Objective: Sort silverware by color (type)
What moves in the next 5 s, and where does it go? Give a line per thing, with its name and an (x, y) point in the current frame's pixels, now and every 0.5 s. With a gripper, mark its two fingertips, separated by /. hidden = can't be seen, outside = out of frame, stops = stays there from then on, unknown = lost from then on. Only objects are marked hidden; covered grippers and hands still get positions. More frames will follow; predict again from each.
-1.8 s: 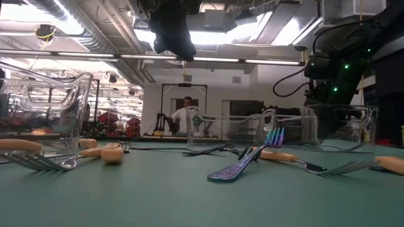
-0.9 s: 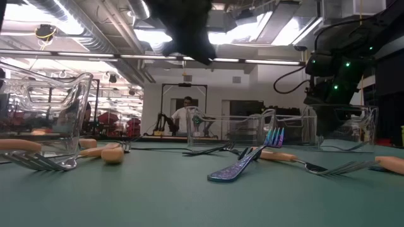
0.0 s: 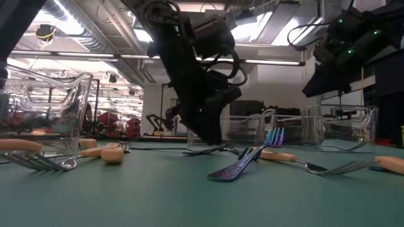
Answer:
silver fork: (211, 151) (211, 151) (210, 151) (210, 147) (215, 124) (225, 83) (242, 45) (243, 40) (243, 36) stops
robot's left gripper: (212, 143)/(218, 143) (211, 146)/(217, 146) (209, 153)/(215, 153) (212, 152)/(213, 152) (219, 126)/(219, 126) (226, 73)/(227, 73) (244, 42)/(244, 42) (246, 31)/(246, 31) (246, 30)/(246, 29) stops
robot's right gripper: (302, 91)/(305, 95) (285, 70)/(286, 74) (286, 60)/(286, 65) (287, 59)/(286, 64) (287, 59)/(286, 64) (279, 45)/(279, 51) (264, 43)/(264, 49) (245, 37)/(246, 44) (239, 37)/(240, 44) (236, 36)/(237, 42) (236, 39)/(236, 40)

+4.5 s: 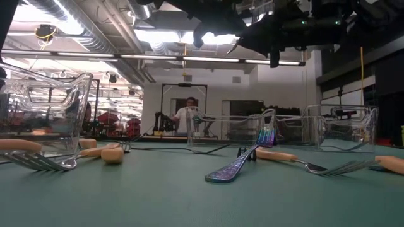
silver fork: (243, 35) (244, 35) (243, 37) (244, 42) (246, 53) (246, 62) (245, 67) (243, 94) (242, 120) (241, 132) (240, 136)
robot's left gripper: (247, 28)/(248, 28) (247, 28)/(248, 28) (247, 30)/(247, 30) (245, 32)/(250, 27) (239, 37)/(244, 34) (190, 53)/(194, 52) (169, 79)/(171, 78) (166, 84)/(168, 84) stops
robot's right gripper: (236, 36)/(237, 42) (236, 39)/(236, 40) (236, 40)/(236, 40) (237, 43)/(237, 43) (240, 63)/(240, 63) (243, 72)/(243, 72) (244, 75)/(244, 75) (238, 108)/(238, 108) (239, 129)/(239, 129) (240, 140)/(240, 140) (239, 140)/(239, 140)

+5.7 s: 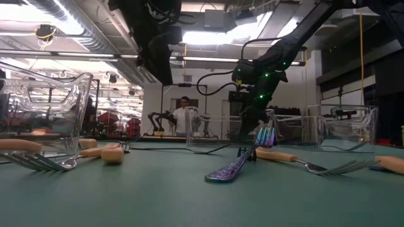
silver fork: (184, 149) (184, 149) (184, 149) (184, 149) (184, 149) (184, 149) (183, 149) (201, 141) (226, 125) (245, 99) (256, 59)
robot's left gripper: (169, 85)/(171, 84) (175, 83)/(178, 81) (193, 94)/(195, 93) (193, 110)/(194, 109) (188, 138)/(188, 137) (184, 151)/(184, 151) (184, 151)/(184, 151) (211, 140)/(212, 140) (237, 121)/(238, 120) (253, 92)/(254, 91) (258, 49)/(258, 49)
robot's right gripper: (238, 140)/(238, 139) (241, 122)/(241, 122) (260, 102)/(259, 102) (287, 120)/(285, 120) (268, 115)/(266, 115) (267, 114)/(265, 115) (288, 110)/(286, 111) (297, 85)/(295, 86) (298, 79)/(297, 81) (295, 75)/(295, 76) (279, 54)/(279, 57)

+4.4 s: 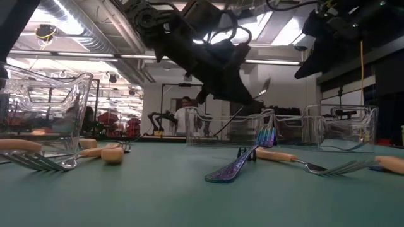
silver fork: (243, 107) (254, 67) (257, 48) (255, 48) (255, 51) (255, 53) (256, 52) (255, 54) (252, 60) (249, 70) (241, 95)
robot's left gripper: (251, 99)/(251, 99) (258, 57)/(258, 56) (256, 38)/(256, 37) (253, 37)/(254, 37) (253, 38)/(253, 37) (252, 39)/(253, 38) (253, 40)/(256, 35) (253, 39)/(256, 33) (223, 48)/(226, 42) (203, 47)/(205, 41) (195, 55)/(197, 50)
robot's right gripper: (296, 75)/(296, 77) (283, 59)/(283, 61) (262, 43)/(262, 46) (252, 51)/(252, 53) (247, 51)/(248, 53) (248, 54)/(248, 54) (248, 53)/(248, 53) (258, 45)/(258, 45) (254, 42)/(254, 42) (242, 77)/(242, 77) (228, 93)/(228, 93)

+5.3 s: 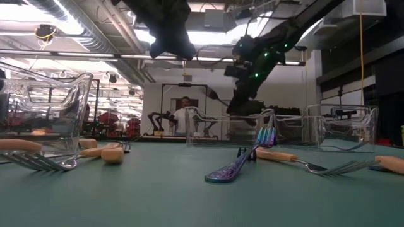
silver fork: (236, 110) (229, 127) (226, 137) (226, 141) stops
robot's left gripper: (192, 58)/(194, 53) (189, 60)/(192, 55) (185, 63)/(188, 59) (186, 63)/(188, 59) (174, 72)/(173, 69) (133, 93)/(130, 92) (99, 119)/(94, 118) (82, 135)/(75, 134) (84, 138)/(78, 138) (92, 139)/(86, 139) (94, 140)/(87, 140)
robot's right gripper: (227, 112)/(227, 112) (230, 136)/(230, 136) (230, 139)/(230, 139) (230, 138)/(230, 137) (233, 110)/(234, 110) (231, 108)/(232, 108) (225, 105)/(225, 105) stops

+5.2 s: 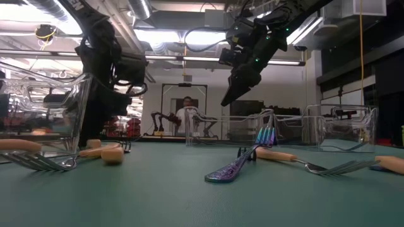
wooden-handled fork: (88, 144) (95, 144) (120, 138) (146, 96) hidden hidden hidden (22, 55) (20, 75) (17, 106) (13, 138)
robot's left gripper: (91, 145)/(85, 145) (89, 148)/(85, 148) (102, 142)/(102, 142) (132, 101)/(132, 101) (133, 42)/(133, 42) outside outside outside outside outside outside
robot's right gripper: (223, 104)/(222, 104) (228, 106)/(227, 105) (253, 86)/(253, 86) (271, 79)/(270, 79) (284, 87)/(282, 86) (287, 84)/(284, 84) (287, 85)/(284, 85) (287, 85)/(284, 85) (288, 82)/(285, 83) stops

